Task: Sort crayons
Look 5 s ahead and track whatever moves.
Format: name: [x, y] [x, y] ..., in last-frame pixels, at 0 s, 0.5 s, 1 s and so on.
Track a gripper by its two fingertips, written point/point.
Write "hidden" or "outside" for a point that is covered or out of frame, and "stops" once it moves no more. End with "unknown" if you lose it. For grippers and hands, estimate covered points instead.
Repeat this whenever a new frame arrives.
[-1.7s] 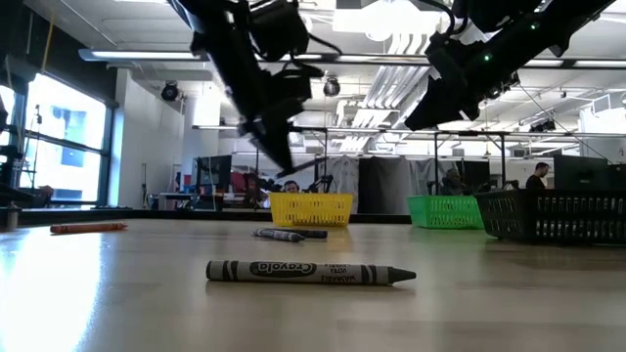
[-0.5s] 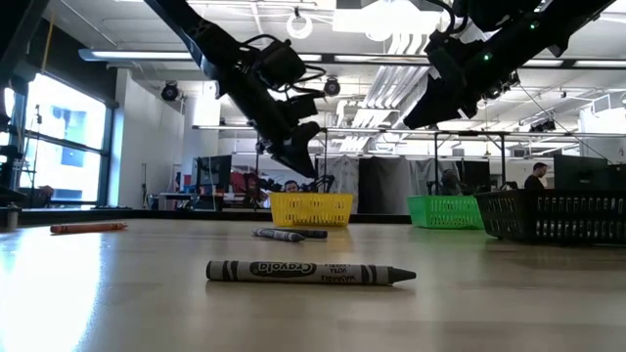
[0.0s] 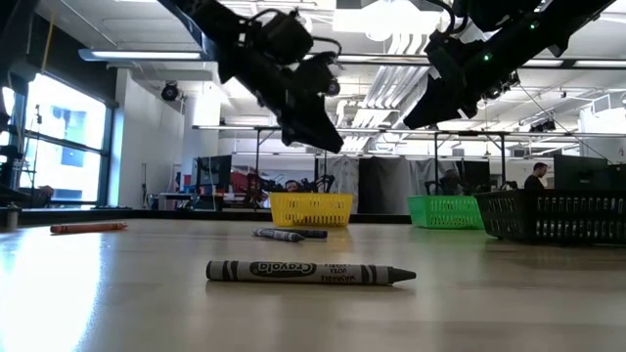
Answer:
gray crayon: [279, 235] [279, 235] [279, 235] [269, 235] [265, 235] [313, 140] [361, 45] [376, 25] [382, 24] stops
robot's left gripper: [338, 151]/[340, 147] [299, 185]/[297, 184] [282, 215]/[277, 216] [278, 238]/[273, 240] [262, 253]/[262, 253] [292, 162]/[292, 162] [373, 22]/[373, 22] [382, 24]/[382, 24] [388, 13]/[388, 13] [387, 8]/[387, 8] [387, 8]/[387, 8]
robot's right gripper: [405, 124]/[409, 127] [406, 125]/[409, 128] [406, 126]/[410, 129] [407, 127]/[411, 130] [408, 128]/[411, 131] [408, 129]/[412, 131] [388, 77]/[389, 82] [388, 52]/[388, 59] [388, 42]/[387, 50] [388, 33]/[388, 42] [378, 33]/[379, 42]

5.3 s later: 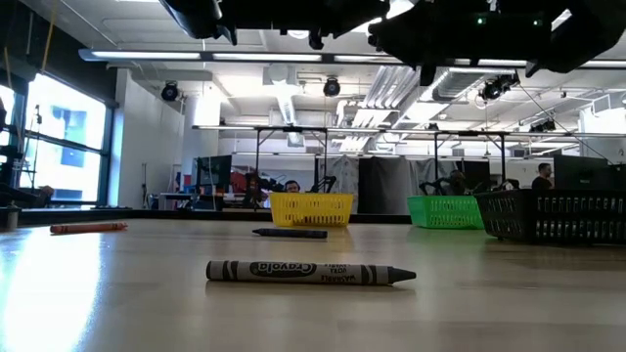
gray crayon: [383, 22] [384, 24] [446, 108] [516, 155] hidden hidden hidden hidden hidden hidden hidden
dark crayon: [290, 233] [290, 233] [290, 233] [290, 233] [290, 233] [290, 233] [290, 233] [289, 233] [289, 233] [299, 203] [331, 150]
robot's left gripper: [387, 8]/[387, 8] [386, 17]/[388, 16] [377, 57]/[383, 54] [375, 66]/[380, 62] [374, 71]/[379, 68] [319, 156]/[321, 157] [285, 184]/[282, 185] [285, 223]/[282, 225] [274, 248]/[272, 250] [281, 220]/[281, 220] [340, 142]/[340, 142]
robot's right gripper: [368, 30]/[368, 39] [357, 46]/[357, 46] [429, 123]/[429, 123] [513, 182]/[513, 182] [550, 193]/[555, 197] [522, 178]/[526, 182] [459, 120]/[461, 124] [461, 123]/[463, 127] [461, 123]/[463, 127] [461, 124]/[463, 128] [455, 121]/[458, 123]

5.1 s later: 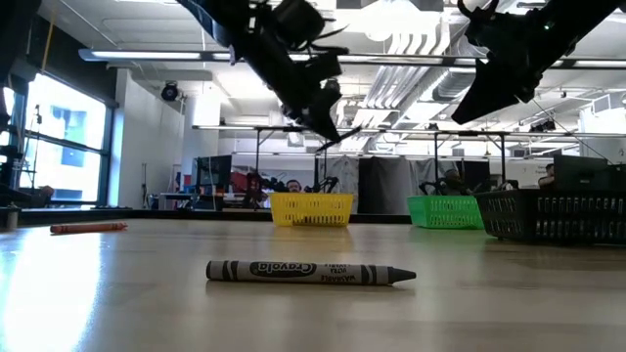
robot's left gripper: [336, 139]/[336, 140] [322, 156]/[324, 156] [317, 163]/[322, 163] [317, 145]/[317, 142] [301, 146]/[295, 143] [315, 165]/[310, 162] [289, 208]/[281, 205] [272, 246]/[257, 246] [303, 228]/[292, 228] [300, 251]/[289, 254] [308, 281]/[298, 289]
robot's right gripper: [454, 121]/[457, 123] [459, 124]/[461, 126] [463, 124]/[464, 128] [463, 124]/[464, 128] [463, 124]/[464, 128] [463, 124]/[464, 127] [462, 124]/[463, 127] [445, 114]/[447, 119] [433, 109]/[436, 115] stops

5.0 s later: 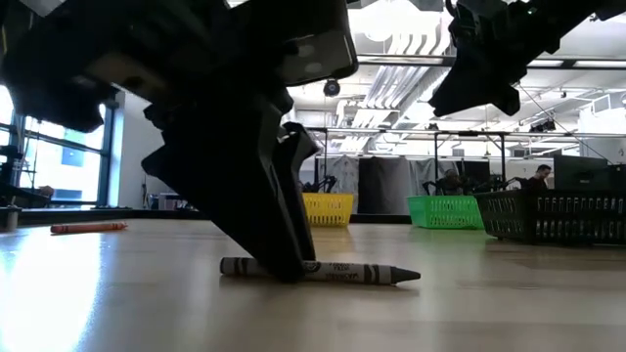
gray Crayola crayon: [320, 271] [331, 268] [309, 257] [298, 20] hidden hidden hidden hidden hidden hidden [564, 159]
robot's left gripper: [308, 281]/[298, 289] [305, 319]/[297, 331] [312, 259]/[312, 259] [321, 17]/[321, 17] outside outside outside outside outside outside outside
robot's right gripper: [431, 107]/[435, 114] [431, 106]/[434, 112] [444, 107]/[445, 115] [469, 105]/[472, 111] outside outside outside outside outside [446, 45]/[446, 45] [529, 144]/[530, 144]

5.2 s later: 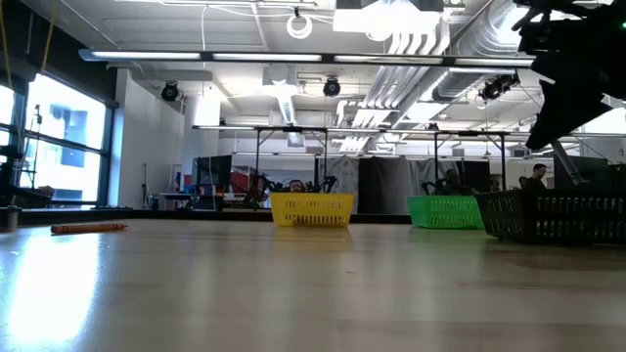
red-orange crayon: hidden hidden hidden hidden hidden hidden hidden hidden [299, 48] [309, 23] [316, 3]
robot's left gripper: outside [245, 14]/outside [133, 124]/[141, 127] [31, 229]/[39, 235] outside outside outside outside [308, 51]/[308, 51] [343, 19]/[343, 19] outside
robot's right gripper: [532, 148]/[534, 148] [524, 137]/[531, 137] [440, 34]/[446, 39] [392, 27]/[400, 31] [382, 63]/[389, 65] [378, 73]/[385, 75] [377, 72]/[384, 74] [397, 64]/[400, 70] [447, 54]/[454, 61] [422, 122]/[432, 123] [361, 40]/[358, 55]

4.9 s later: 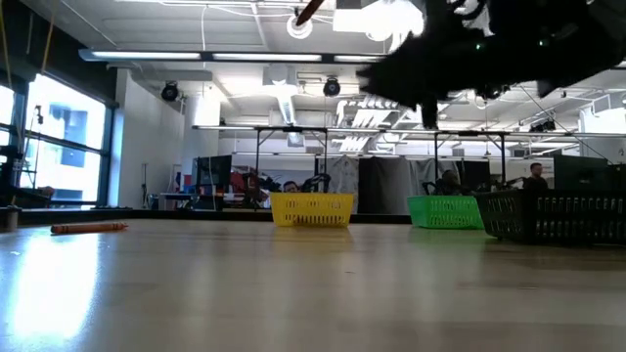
red-orange crayon: [316, 3] hidden hidden hidden hidden hidden [391, 41] [440, 112] [460, 171] [460, 183] [460, 183]
robot's right gripper: [357, 76]/[359, 88] outside/[378, 2] outside outside outside outside [375, 30]/[376, 30] [441, 124]/[441, 124] [451, 168]/[451, 168] [447, 172]/[448, 172] [446, 172]/[449, 172]

